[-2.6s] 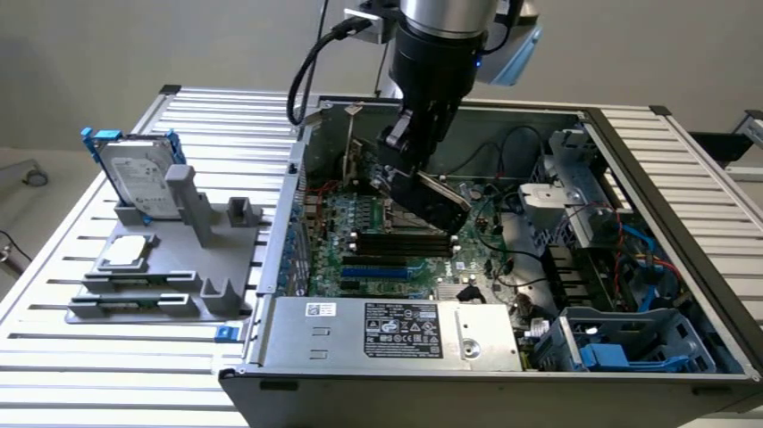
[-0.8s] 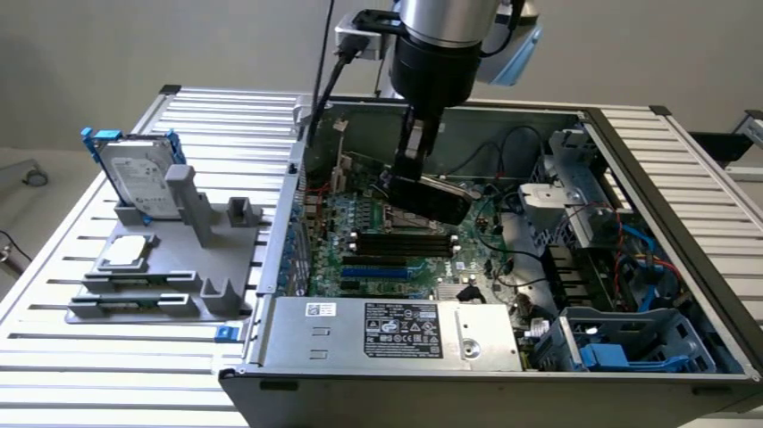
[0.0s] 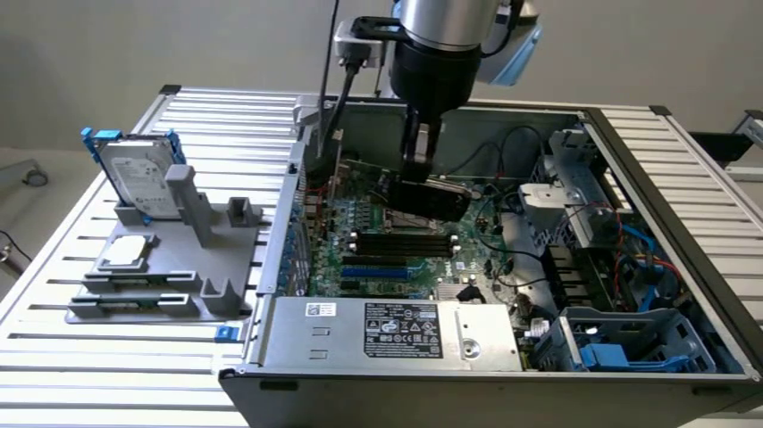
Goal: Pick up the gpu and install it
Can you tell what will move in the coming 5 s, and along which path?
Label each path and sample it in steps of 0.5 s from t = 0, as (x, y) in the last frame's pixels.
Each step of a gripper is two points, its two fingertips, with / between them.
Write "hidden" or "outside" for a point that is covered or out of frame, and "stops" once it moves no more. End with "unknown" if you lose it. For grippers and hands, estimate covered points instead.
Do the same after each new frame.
graphics card with black cooler: (403, 191) (403, 193) (404, 196) (404, 198) (403, 198) (399, 200) (395, 203) (391, 207) (387, 210) (384, 214) (382, 217)
gripper: (406, 181)/(405, 191) (405, 183)/(405, 193) (404, 186)/(406, 196) (408, 187)/(411, 197) (407, 188)/(410, 197) (401, 189)/(404, 199) (399, 192)/(401, 202) (392, 197)/(394, 207) (388, 200)/(390, 210) (387, 203)/(388, 213) (385, 207)/(386, 217)

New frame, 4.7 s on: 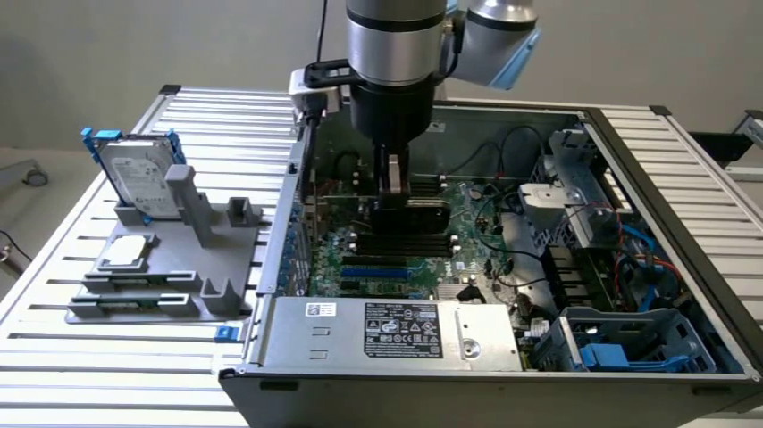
graphics card with black cooler: (383, 215) (382, 219) (381, 222) (380, 225) (380, 228) (379, 231) (378, 234) (377, 236) (375, 238) stops
gripper: (386, 205)/(387, 215) (385, 208)/(386, 218) (384, 211)/(385, 221) (383, 214)/(384, 224) (383, 217)/(384, 227) (383, 220)/(384, 231) (382, 222)/(382, 233) (379, 225)/(379, 235) (378, 227)/(378, 237) stops

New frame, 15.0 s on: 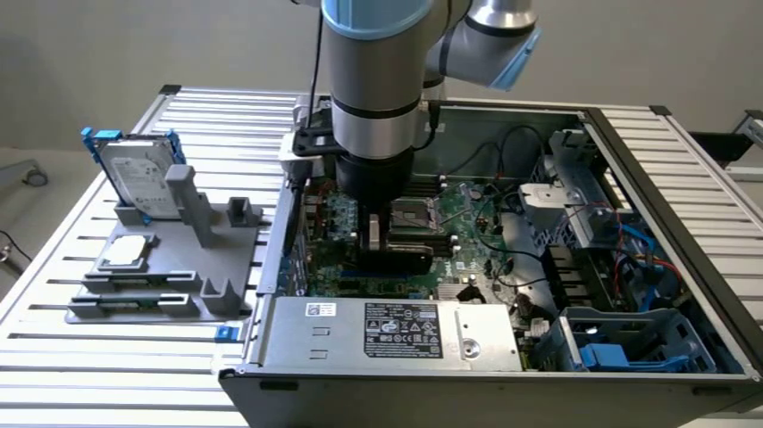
gripper: (372, 248)/(372, 259) (372, 249)/(372, 259) (372, 250)/(372, 260) (371, 249)/(372, 260) (371, 242)/(372, 265) (371, 235)/(372, 262) (370, 229)/(371, 256) (369, 224)/(370, 251) (369, 224)/(369, 246) (369, 231)/(369, 240) (369, 235)/(369, 236)

